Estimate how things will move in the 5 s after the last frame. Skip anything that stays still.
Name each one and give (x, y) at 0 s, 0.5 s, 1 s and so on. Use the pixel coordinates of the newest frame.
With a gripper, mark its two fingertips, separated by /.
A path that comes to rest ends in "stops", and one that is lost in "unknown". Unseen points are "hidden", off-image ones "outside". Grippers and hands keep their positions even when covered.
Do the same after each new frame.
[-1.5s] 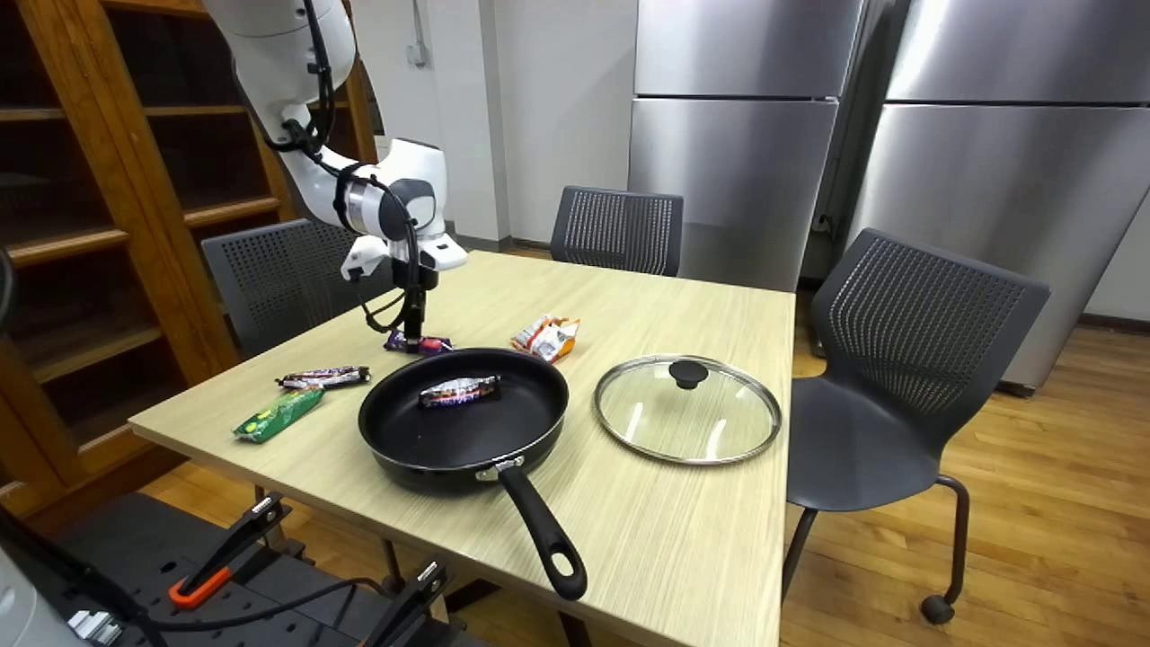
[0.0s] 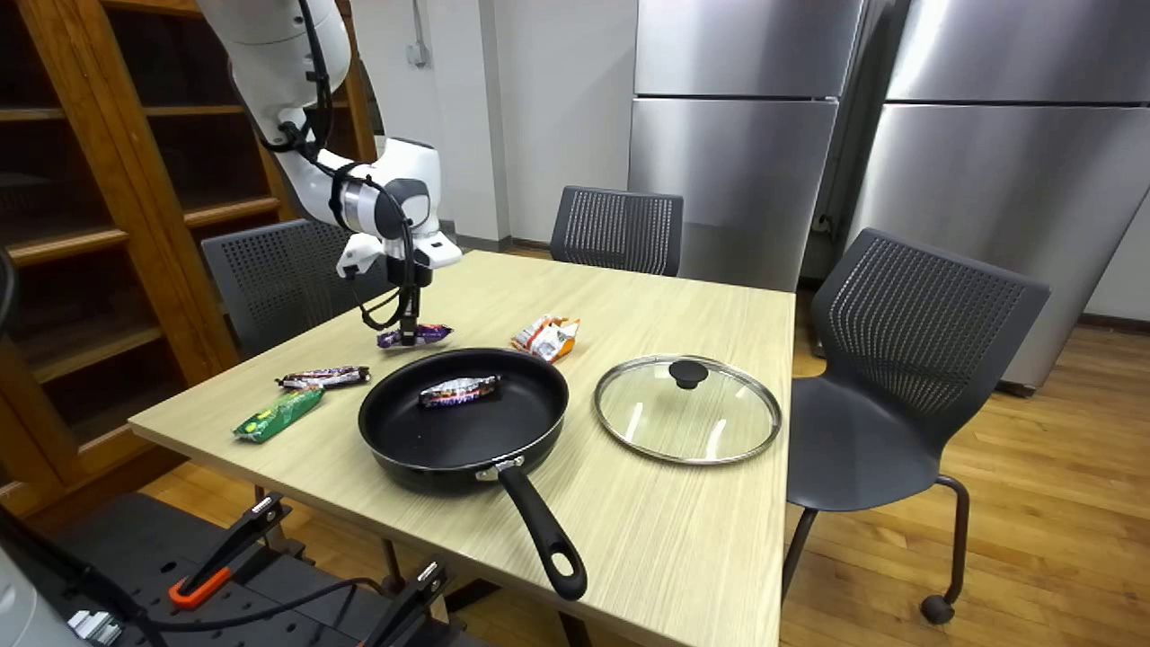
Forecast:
purple snack bar: (413, 336) (418, 329) (422, 322) (433, 320) (463, 337) (473, 361) (474, 377) (474, 392) stops
gripper: (409, 345)/(409, 341) (399, 325)/(399, 321) (407, 320)/(406, 317) (428, 329)/(426, 325) (459, 347)/(456, 344) (469, 371)/(467, 367) (471, 394)/(468, 389) (472, 405)/(469, 401) (473, 407)/(467, 399) (474, 399)/(458, 376) (452, 370)/(431, 345)

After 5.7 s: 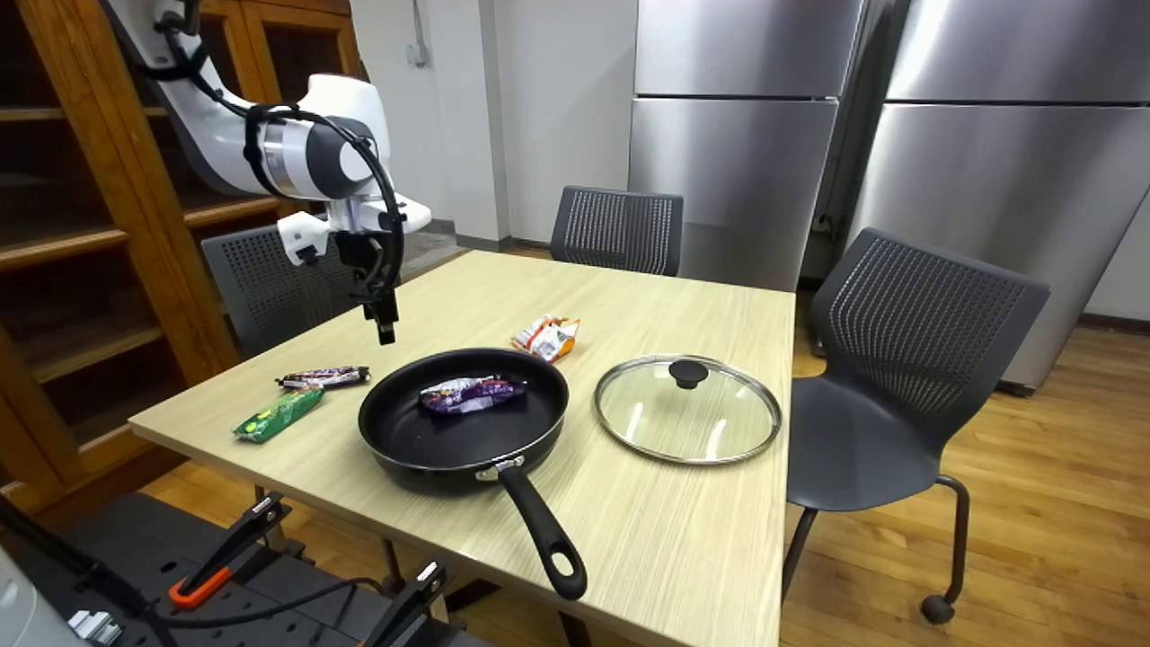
green snack bar: (279, 415) (279, 415) (279, 415) (279, 415) (279, 415) (279, 415) (277, 415) (283, 412) (296, 385) (321, 357) (363, 349)
gripper: (389, 341)/(371, 319) (356, 333)/(336, 315) (332, 347)/(303, 336) (321, 364)/(281, 357) (321, 390)/(274, 386) (320, 404)/(272, 401) (313, 413)/(278, 411) (304, 411)/(284, 410) (318, 383)/(298, 382) (344, 354)/(324, 352) (384, 347)/(367, 343)

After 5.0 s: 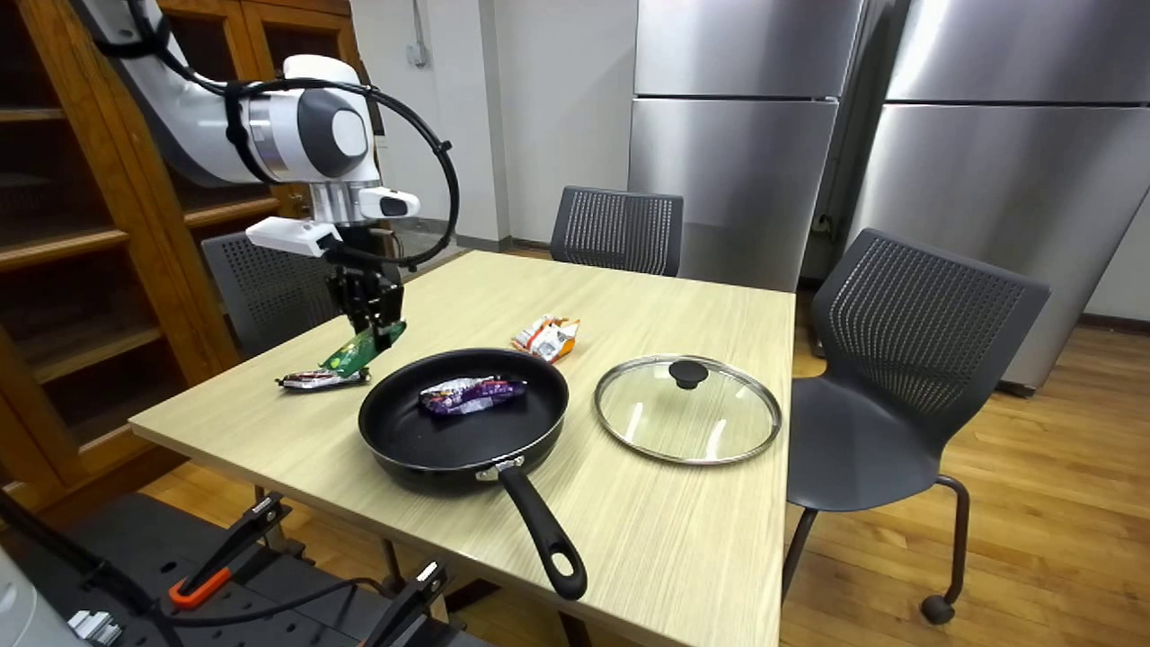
green snack bar: (363, 349) (403, 366) (438, 380) (461, 391) (475, 401) (482, 414) stops
gripper: (384, 347)/(367, 343) (428, 369)/(413, 362) (457, 385)/(446, 375) (476, 401)/(467, 390) (485, 411)/(478, 399) (490, 415)/(477, 394) (491, 411)/(474, 383) (475, 391)/(456, 364) (450, 355)/(430, 332) (403, 336)/(385, 315) (349, 334)/(336, 313)

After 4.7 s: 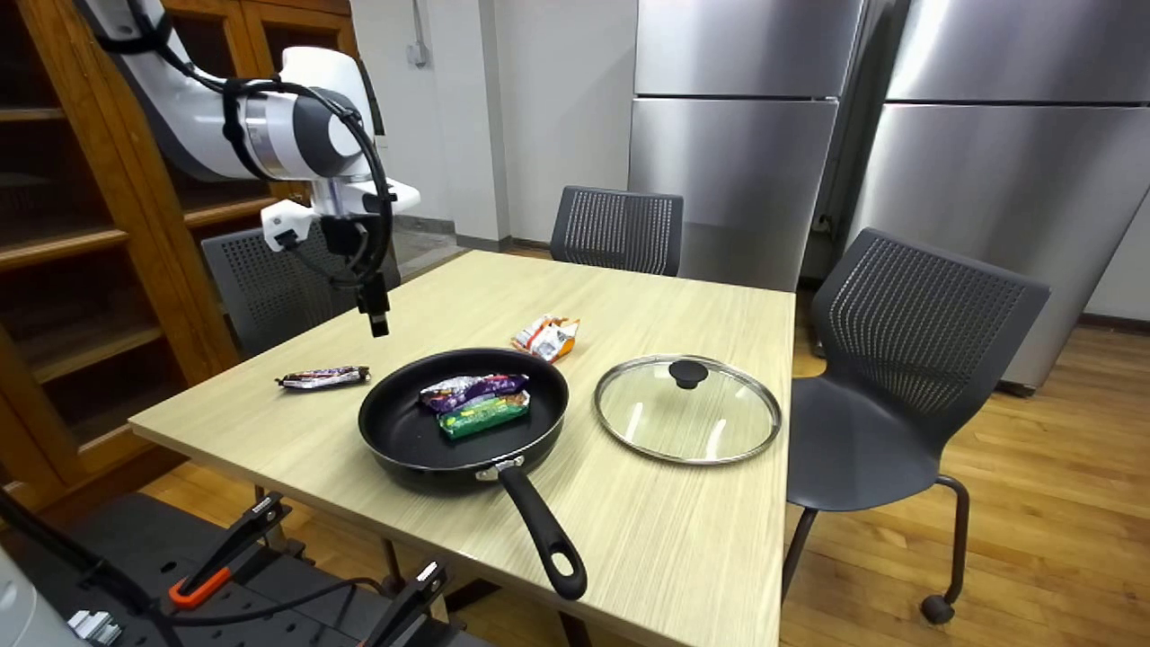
brown Snickers bar: (323, 377) (323, 377) (323, 377) (323, 377) (323, 377) (323, 375) (322, 370) (323, 367) (331, 356) (347, 338) (376, 343)
gripper: (383, 333)/(367, 313) (338, 338)/(326, 316) (334, 357)/(325, 336) (332, 373)/(326, 351) (330, 383)/(325, 362) (332, 387)/(328, 366) (333, 379)/(331, 369) (333, 375)/(332, 372) (340, 364)/(339, 360) (355, 343)/(354, 340) (391, 343)/(390, 339)

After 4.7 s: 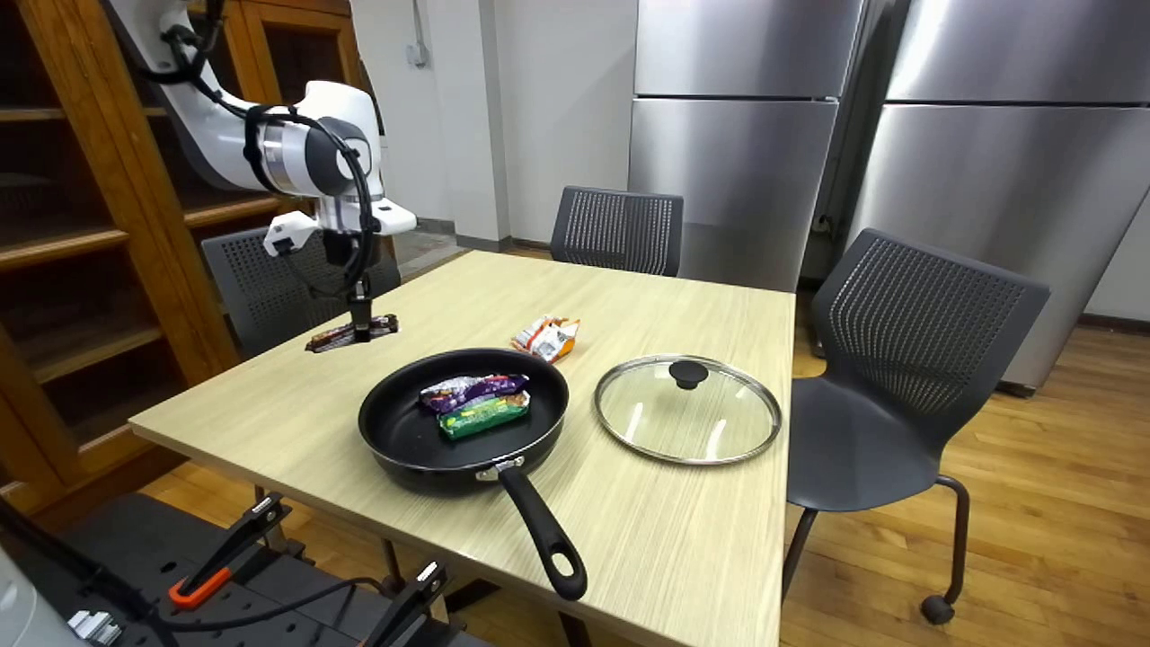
brown Snickers bar: (352, 332) (388, 348) (423, 363) (453, 379) (465, 397) (476, 416) (481, 429) stops
gripper: (364, 341)/(363, 338) (408, 346)/(406, 342) (447, 365)/(445, 361) (468, 393)/(466, 389) (478, 425)/(475, 420) (489, 435)/(486, 431) (495, 437)/(486, 425) (507, 423)/(487, 398) (531, 391)/(511, 365) (560, 366)/(540, 339) (578, 362)/(558, 334)

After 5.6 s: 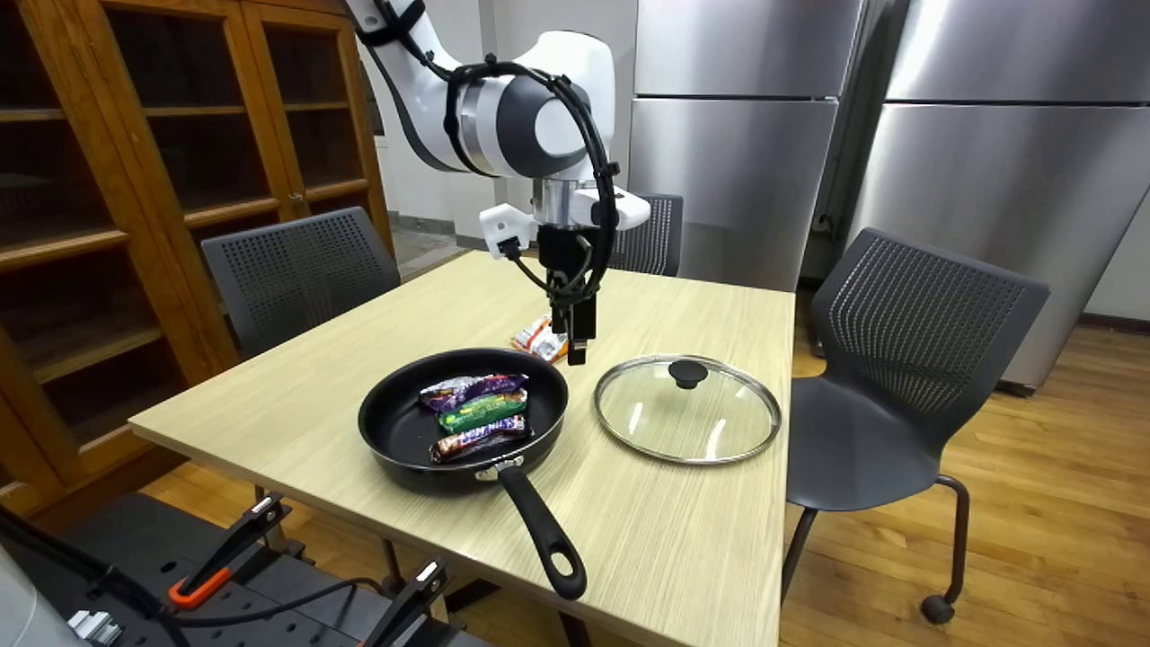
gripper: (578, 364)/(559, 336) (596, 361)/(577, 333) (631, 360)/(611, 332) (659, 366)/(640, 337) (677, 377)/(659, 346) (687, 385)/(671, 354) (689, 388)/(674, 359) (694, 389)/(680, 362) (697, 392)/(684, 365) stops

